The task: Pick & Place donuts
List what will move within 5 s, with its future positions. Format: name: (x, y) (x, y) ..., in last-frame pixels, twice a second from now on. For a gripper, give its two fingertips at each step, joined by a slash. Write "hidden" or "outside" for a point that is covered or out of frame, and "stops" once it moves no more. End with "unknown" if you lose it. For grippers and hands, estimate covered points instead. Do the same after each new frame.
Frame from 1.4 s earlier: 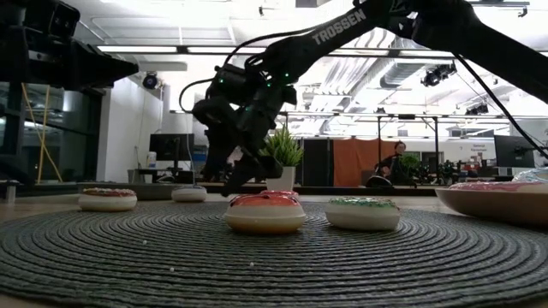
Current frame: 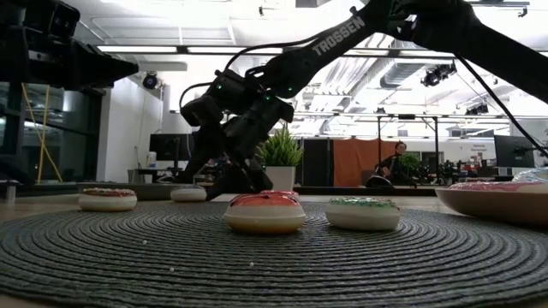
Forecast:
white donut with pale blue icing: (188, 194) (183, 192) (178, 191) (167, 169) (167, 147) (176, 148) (180, 158) (181, 167) (174, 176) stops
red iced donut: (265, 215) (271, 216) (278, 217) stops
green sprinkled donut: (362, 214) (370, 215) (378, 215) stops
robot's right gripper: (181, 182)/(199, 201) (179, 180)/(195, 199) (182, 185)/(189, 193) (171, 165)/(176, 174) (169, 131)/(173, 139) (184, 144)/(189, 150) (179, 157)/(184, 163) (185, 161)/(191, 166) (175, 167)/(180, 173) (177, 171)/(182, 177) (174, 176)/(179, 182)

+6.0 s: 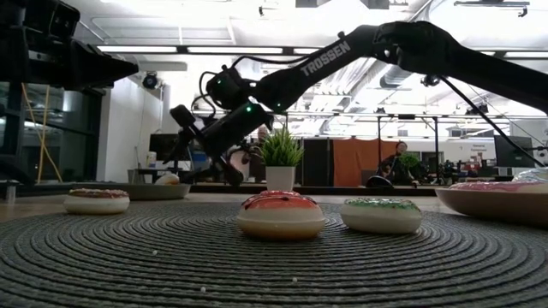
robot's right gripper: (164, 161)/(179, 177) (170, 149)/(185, 165) (191, 139)/(205, 153) (226, 120)/(233, 132) (258, 81)/(258, 81) (304, 48)/(304, 48) (359, 29)/(359, 29) (414, 55)/(414, 55) (419, 39)/(419, 39) (420, 46)/(420, 46) (431, 44)/(431, 44)

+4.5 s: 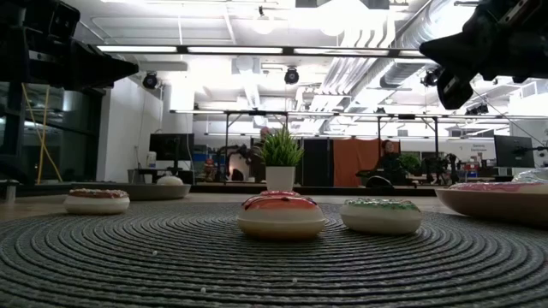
robot's right gripper: (420, 46)/(420, 46) (431, 44)/(431, 44) (438, 48)/(438, 48) (441, 60)/(441, 60) (438, 69)/(438, 69) stops

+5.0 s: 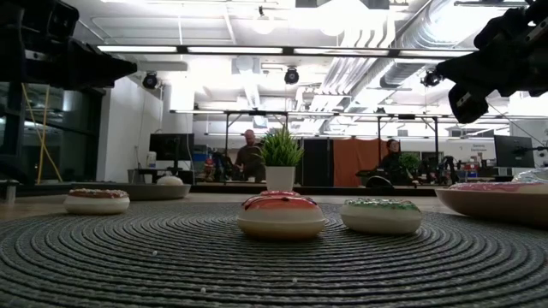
robot's left gripper: (135, 72)/(135, 72) (113, 57)/(113, 57) (103, 49)/(103, 49) (98, 41)/(98, 41) (99, 35)/(99, 35) (110, 65)/(110, 64) (98, 95)/(101, 68) (104, 128)/(111, 96) (63, 177)/(72, 149) (80, 203)/(94, 177) (102, 207)/(116, 183)

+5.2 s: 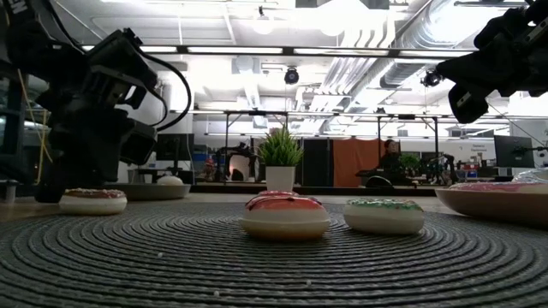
chocolate sprinkled donut: (93, 202) (93, 202) (93, 202) (93, 202) (94, 202) (94, 202) (88, 202) (87, 202) (117, 178) (147, 153) (161, 146)
robot's left gripper: (97, 209)/(111, 185) (106, 196)/(118, 169) (93, 202)/(101, 177) (90, 205)/(98, 181) (94, 203)/(101, 180) (92, 211)/(99, 188) (85, 207)/(90, 188) (85, 202)/(88, 195) (92, 185)/(94, 177) (143, 146)/(146, 139) (152, 147)/(156, 142)

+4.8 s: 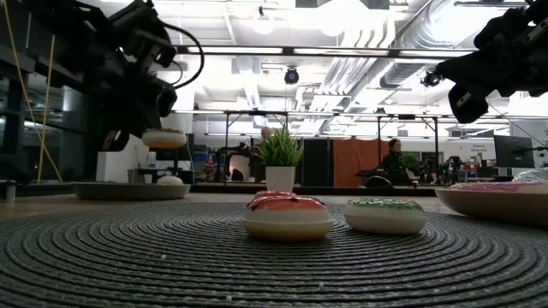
chocolate sprinkled donut: (164, 139) (156, 156) (141, 170) (139, 180) (145, 181) hidden hidden hidden hidden hidden hidden
robot's left gripper: (157, 141)/(160, 135) (146, 154)/(150, 150) (129, 165)/(134, 162) (129, 176)/(133, 174) (136, 180)/(141, 177) (129, 186)/(140, 182) (127, 176)/(142, 171) (144, 133)/(156, 118) (146, 107)/(155, 81) (140, 114)/(157, 81) (142, 128)/(156, 86)

